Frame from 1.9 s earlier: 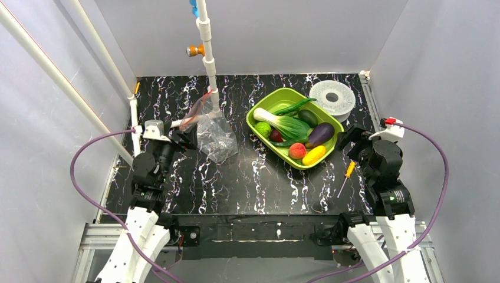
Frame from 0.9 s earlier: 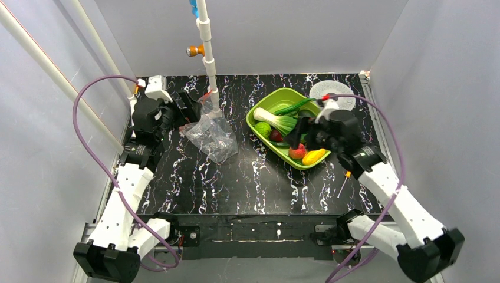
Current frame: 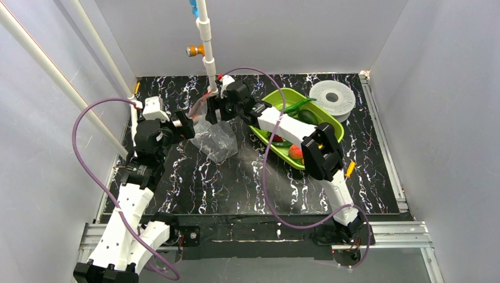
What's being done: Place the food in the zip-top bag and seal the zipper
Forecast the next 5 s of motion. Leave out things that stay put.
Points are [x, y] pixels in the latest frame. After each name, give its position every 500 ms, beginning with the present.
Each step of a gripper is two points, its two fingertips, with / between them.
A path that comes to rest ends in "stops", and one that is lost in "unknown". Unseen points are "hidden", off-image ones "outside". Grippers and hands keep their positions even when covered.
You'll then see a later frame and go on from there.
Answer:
clear zip-top bag with orange zipper: [211, 130] [213, 144] [223, 162] [228, 165] [230, 160] [230, 162] [230, 164] [190, 151] [180, 158] [192, 166] [198, 169]
robot's left gripper: [167, 122]/[191, 119] [173, 123]/[196, 121] [176, 150]/[194, 141] [201, 189]/[204, 165] [205, 179]/[207, 153] [206, 172]/[207, 148] [209, 169]/[210, 157] [185, 140]/[185, 140] [185, 151]/[185, 151] [203, 163]/[203, 163] [206, 161]/[206, 161]
robot's right gripper: [205, 117]/[222, 111] [213, 121]/[213, 121] [224, 154]/[224, 154] [240, 154]/[240, 154] [239, 154]/[239, 154] [238, 156]/[238, 156] [237, 157]/[237, 157] [228, 171]/[244, 151] [210, 167]/[230, 155] [210, 164]/[225, 162] [206, 171]/[215, 170]

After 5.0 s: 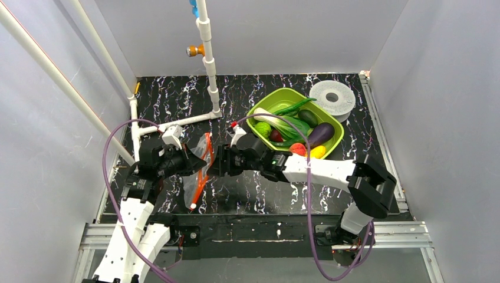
clear zip-top bag with orange zipper: [198, 170] [198, 166] [200, 171] [207, 167] [215, 161] [217, 159] [216, 159] [214, 159] [214, 160] stops
robot's left gripper: [206, 162]/[206, 162] [191, 156]/[191, 156] [184, 164]/[200, 163] [200, 163]/[207, 165] [203, 158]/[217, 161] [200, 147]/[219, 153] [199, 145]/[217, 151] [198, 143]/[208, 147] [192, 148]/[205, 153] [210, 164]/[215, 166] [208, 165]/[215, 168]
robot's right gripper: [207, 172]/[218, 170] [218, 170]/[218, 170] [211, 172]/[211, 172] [216, 165]/[216, 165] [225, 163]/[225, 163] [225, 157]/[225, 157] [225, 157]/[225, 157] [228, 161]/[228, 161] [226, 160]/[226, 160] [221, 164]/[221, 164] [218, 163]/[218, 163]

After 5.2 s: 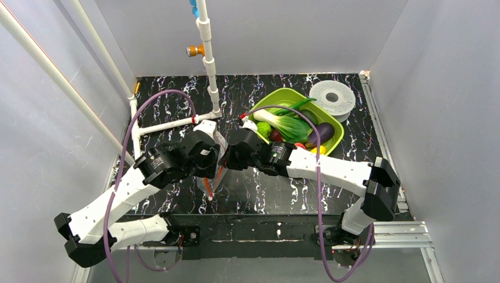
clear zip-top bag with orange zipper: [212, 163] [216, 160] [217, 158] [215, 161] [213, 165] [212, 163] [209, 163] [206, 161] [206, 159] [204, 152] [195, 147]
robot's left gripper: [203, 163]/[215, 167] [200, 164]/[211, 168] [196, 160]/[205, 163] [204, 161]/[204, 161] [215, 172]/[215, 172] [202, 156]/[212, 159] [201, 151]/[203, 152] [186, 144]/[186, 144] [206, 156]/[206, 156] [205, 143]/[205, 143] [198, 135]/[198, 135]
robot's right gripper: [220, 162]/[220, 162] [221, 156]/[221, 156] [219, 157]/[219, 157] [215, 157]/[215, 157] [215, 170]/[215, 170] [214, 168]/[214, 168] [212, 168]/[212, 168] [194, 160]/[195, 160] [226, 172]/[238, 174] [275, 148]/[293, 152] [299, 139]/[320, 144]

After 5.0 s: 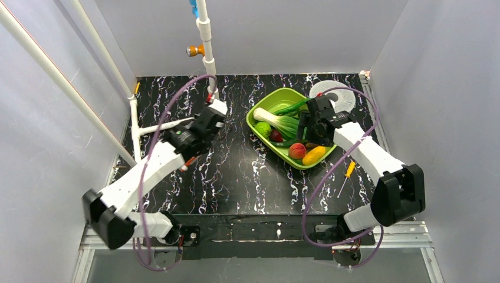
clear zip-top bag with orange zipper: [195, 147] [203, 158] [203, 158] [203, 158] [204, 158] [211, 155] [217, 151] [222, 146] [221, 150] [214, 161] [218, 150]
purple eggplant: [320, 134] hidden [320, 134] [319, 131] [312, 123] [278, 139] [242, 165] [238, 165] [240, 154] [243, 145] [308, 130]
robot's left gripper: [199, 136]/[199, 136] [221, 155]/[221, 155] [221, 154]/[221, 154] [221, 154]/[221, 154] [222, 155]/[222, 155] [221, 150]/[221, 150] [224, 150]/[224, 150] [228, 147]/[228, 147] [224, 148]/[224, 148] [231, 154]/[231, 154] [225, 150]/[225, 150]
robot's right gripper: [299, 139]/[320, 144] [293, 143]/[312, 149] [316, 127]/[332, 140] [314, 128]/[328, 139] [313, 106]/[329, 116] [249, 161]/[257, 161] [232, 164]/[238, 163] [232, 162]/[238, 161] [231, 148]/[242, 151] [230, 138]/[240, 141] [301, 130]/[318, 136]

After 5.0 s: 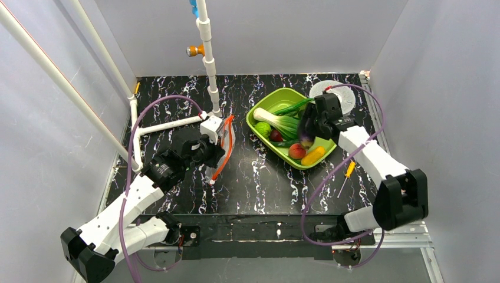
purple eggplant: [308, 130] [311, 138] [315, 137] [319, 135] [319, 135] [319, 135] [319, 135] hidden [318, 135] [316, 130] [310, 119]
robot's left gripper: [225, 150]/[225, 150] [228, 151]/[228, 151] [228, 151]/[228, 151] [226, 150]/[226, 150] [215, 145]/[215, 145] [193, 140]/[193, 140] [212, 146]/[212, 146] stops
robot's right gripper: [298, 127]/[315, 133] [303, 138]/[320, 141] [281, 131]/[304, 131] [225, 149]/[234, 147] [215, 134]/[215, 134] [239, 147]/[239, 147] [221, 148]/[235, 146] [291, 131]/[314, 139] [311, 131]/[331, 139] [309, 133]/[328, 141] [310, 125]/[322, 129]

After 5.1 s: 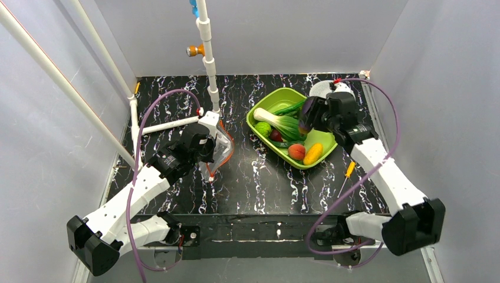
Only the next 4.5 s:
clear zip-top bag with orange zipper: [216, 152] [215, 151] [213, 149] [211, 153] [210, 157] [220, 158] [216, 164] [212, 159] [214, 151] [217, 146]
purple eggplant: [309, 116] [248, 140] [225, 145] [222, 151] [220, 156] [221, 149] [216, 157] [212, 160] [211, 152] [211, 146]
robot's left gripper: [213, 147]/[213, 147] [214, 146]/[214, 146] [213, 144]/[213, 144] [214, 144]/[214, 144] [216, 147]/[216, 147] [221, 164]/[221, 164] [214, 167]/[214, 167] [211, 158]/[211, 158] [210, 140]/[210, 140] [220, 143]/[220, 143]
robot's right gripper: [303, 117]/[316, 121] [240, 160]/[246, 161] [223, 147]/[230, 153] [212, 137]/[221, 139] [215, 160]/[224, 157] [217, 151]/[226, 152] [211, 162]/[228, 157] [227, 159]/[247, 152] [282, 137]/[306, 137] [292, 146]/[314, 147]

